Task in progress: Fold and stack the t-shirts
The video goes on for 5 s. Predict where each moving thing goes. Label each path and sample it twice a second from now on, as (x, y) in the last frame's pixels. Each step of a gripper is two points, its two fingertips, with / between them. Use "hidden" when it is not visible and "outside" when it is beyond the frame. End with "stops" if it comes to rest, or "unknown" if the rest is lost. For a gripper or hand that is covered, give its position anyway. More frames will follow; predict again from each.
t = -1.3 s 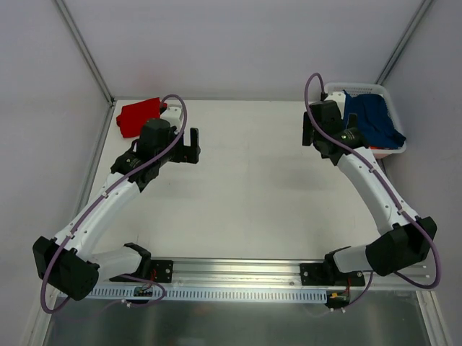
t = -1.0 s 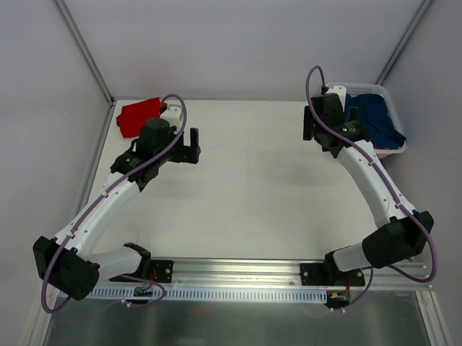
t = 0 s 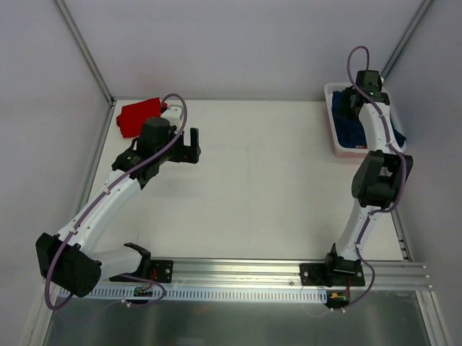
blue t-shirt with cartoon print: (365, 121) (365, 121) (365, 121) (365, 121) (365, 121) (364, 121) (347, 100) (336, 98) (322, 126) (291, 163) (271, 184)
robot's left gripper: (174, 146)/(200, 150) (175, 147)/(201, 151) (178, 149)/(203, 154) (181, 151)/(205, 156) stops
robot's right gripper: (344, 118)/(365, 125) (348, 113)/(359, 117) (336, 107)/(348, 111) (338, 93)/(350, 97) (334, 105)/(342, 108) (337, 108)/(338, 109) (336, 79)/(336, 79) (340, 50)/(340, 50) (354, 48)/(354, 48) (328, 68)/(328, 68) (300, 123)/(325, 130)

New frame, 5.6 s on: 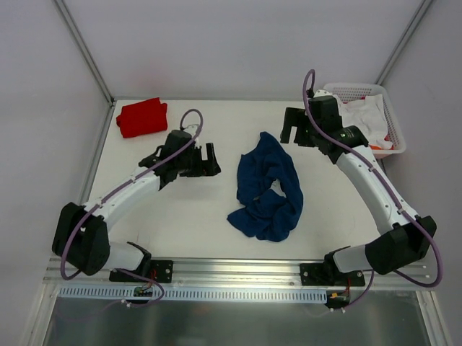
blue t-shirt with cartoon print: (268, 191) (268, 191) (268, 191) (266, 184) (259, 173) (256, 168) stops
robot's left gripper: (199, 170)/(220, 169) (223, 170)/(237, 168) (236, 169)/(242, 168) (244, 155)/(245, 155) (239, 108)/(239, 107) (213, 121)/(232, 115) (220, 144)/(241, 139) (225, 166)/(247, 163) (234, 190)/(257, 190) (246, 197)/(269, 199) (252, 195)/(276, 198)
robot's right gripper: (283, 135)/(309, 138) (288, 127)/(315, 130) (289, 126)/(316, 128) (289, 128)/(316, 131) (289, 131)/(316, 133) (285, 134)/(311, 136) (272, 146)/(297, 147) (256, 144)/(279, 144) (251, 127)/(272, 127) (249, 140)/(269, 140) (249, 140)/(269, 140)

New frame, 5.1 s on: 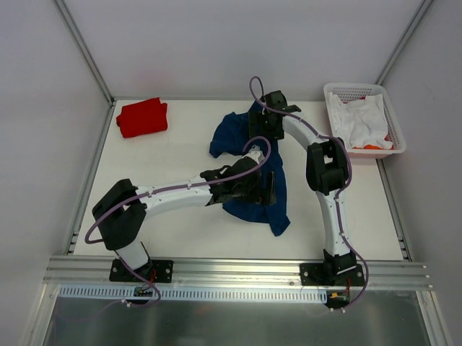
blue t-shirt with cartoon print: (256, 167) (256, 167) (256, 167) (256, 168) (255, 173) (255, 178) (256, 178) (255, 180) (248, 192) (250, 197) (253, 197)
robot's left gripper: (251, 197)/(275, 200) (244, 210)/(267, 212) (245, 210)/(268, 212) (245, 210)/(268, 211) (221, 204)/(243, 200) (208, 197)/(229, 190) (207, 198)/(228, 191) (205, 198)/(226, 191) (192, 193)/(212, 183) (186, 187)/(206, 176) (188, 177)/(208, 168)
robot's right gripper: (249, 140)/(269, 140) (250, 133)/(270, 133) (247, 128)/(266, 129) (254, 136)/(273, 139) (279, 153)/(300, 159) (286, 162)/(309, 169) (271, 151)/(293, 155) (268, 157)/(289, 162) (272, 181)/(293, 187) (273, 197)/(295, 204) (273, 198)/(297, 203)

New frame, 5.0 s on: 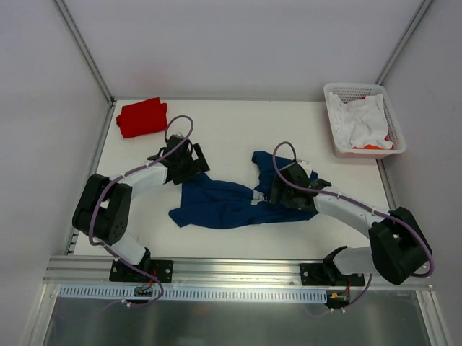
robot's left gripper: (188, 178)/(209, 168) (183, 164)/(202, 157) (194, 167)/(203, 165) (195, 172)/(204, 169) (199, 172)/(200, 171) stops
robot's right gripper: (273, 199)/(297, 204) (269, 172)/(294, 175) (272, 168)/(297, 171) (272, 169)/(297, 171) (270, 171)/(296, 172) (264, 153)/(285, 154) (269, 149)/(284, 149) (265, 152)/(275, 153) (262, 154)/(274, 155) (260, 159)/(273, 159) (267, 162)/(267, 162)

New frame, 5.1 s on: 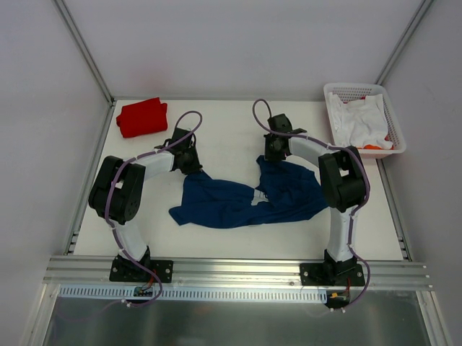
blue t-shirt with cartoon print: (254, 197) (253, 183) (241, 146) (245, 161) (246, 183) (245, 193) (242, 190) (239, 187) (235, 183) (230, 180) (227, 177)
robot's left gripper: (201, 171)/(202, 171) (194, 150)/(195, 150) (163, 111)/(164, 111) (117, 117)/(118, 117) (76, 142)/(77, 142) (67, 174)/(68, 174) (100, 172)/(101, 172) (123, 173)/(124, 173) (141, 164)/(141, 164) (150, 151)/(150, 150) (155, 139)/(155, 139)
robot's right gripper: (267, 162)/(267, 162) (281, 136)/(281, 136) (323, 107)/(323, 107) (386, 115)/(386, 115) (411, 132)/(411, 132) (415, 123)/(416, 123) (359, 99)/(359, 99) (318, 108)/(318, 109) (295, 109)/(295, 109) (288, 104)/(288, 104) (284, 104)/(284, 104)

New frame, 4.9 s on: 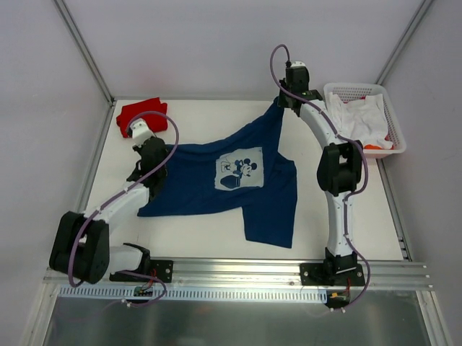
robot's left gripper: (153, 143)/(154, 142) (160, 130)/(160, 129) (148, 132)/(170, 122) (140, 138)/(163, 126) (147, 160)/(169, 148) (149, 166)/(172, 154) stops
robot's right gripper: (284, 102)/(284, 102) (288, 106)/(288, 106) (280, 116)/(298, 118) (292, 116)/(311, 119) (283, 149)/(302, 152) (267, 174)/(286, 175) (259, 204)/(277, 204) (247, 211)/(264, 210) (257, 224)/(274, 227) (289, 232)/(308, 238) (277, 218)/(296, 221)

